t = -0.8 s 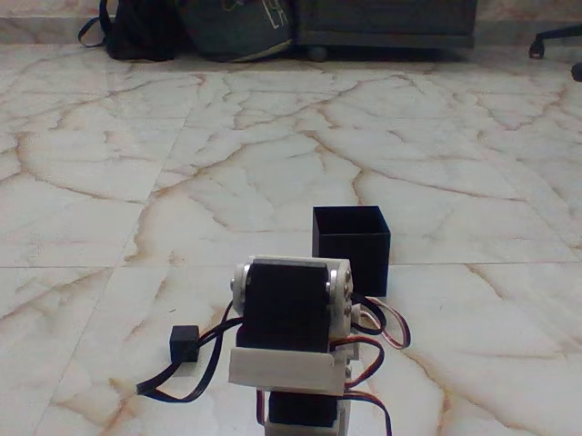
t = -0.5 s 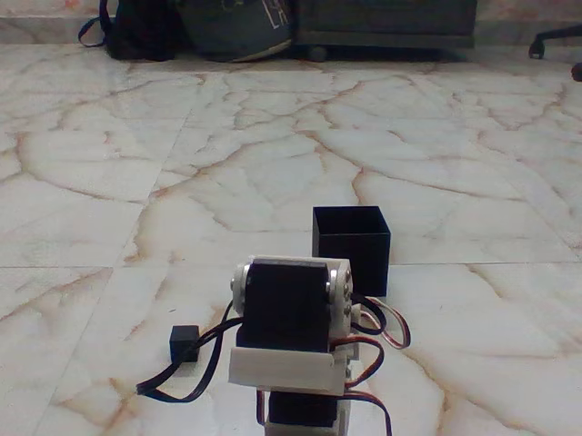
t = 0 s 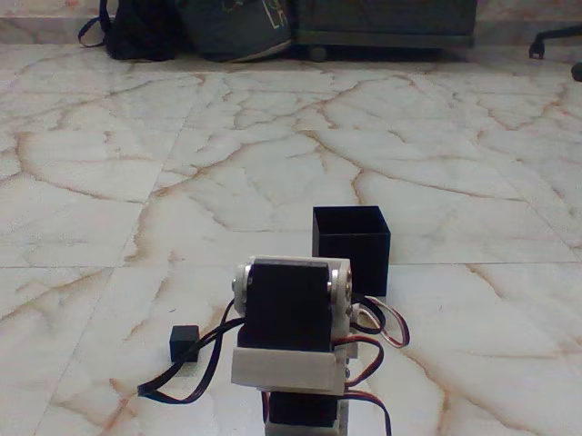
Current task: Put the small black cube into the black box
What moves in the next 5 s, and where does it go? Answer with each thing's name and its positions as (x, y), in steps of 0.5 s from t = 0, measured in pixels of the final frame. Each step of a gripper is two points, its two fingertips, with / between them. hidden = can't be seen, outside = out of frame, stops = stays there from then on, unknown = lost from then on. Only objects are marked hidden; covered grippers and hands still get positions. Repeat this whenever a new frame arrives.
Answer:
small black cube: (185, 343) (185, 343) (185, 343) (185, 343) (217, 301) (258, 247) hidden hidden hidden hidden hidden
gripper: outside (236, 359)/(224, 358) (196, 332)/(186, 329) (204, 364)/(195, 361) (203, 363)/(198, 362) (267, 264)/(263, 263) (334, 203)/(330, 203) (360, 192)/(356, 192) (350, 183)/(344, 182) (342, 185)/(335, 184) (331, 279)/(326, 278)

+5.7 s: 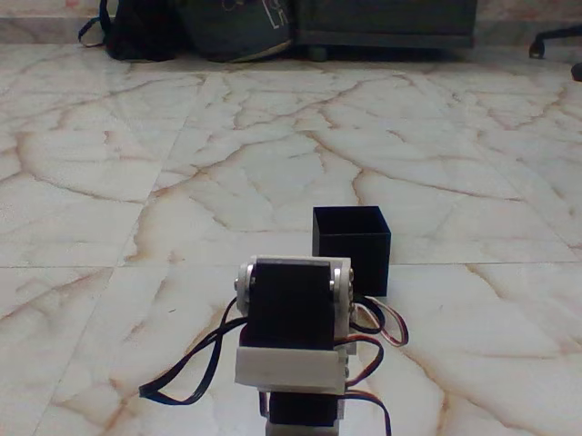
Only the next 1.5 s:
gripper: (327, 420)/(322, 419) outside stops

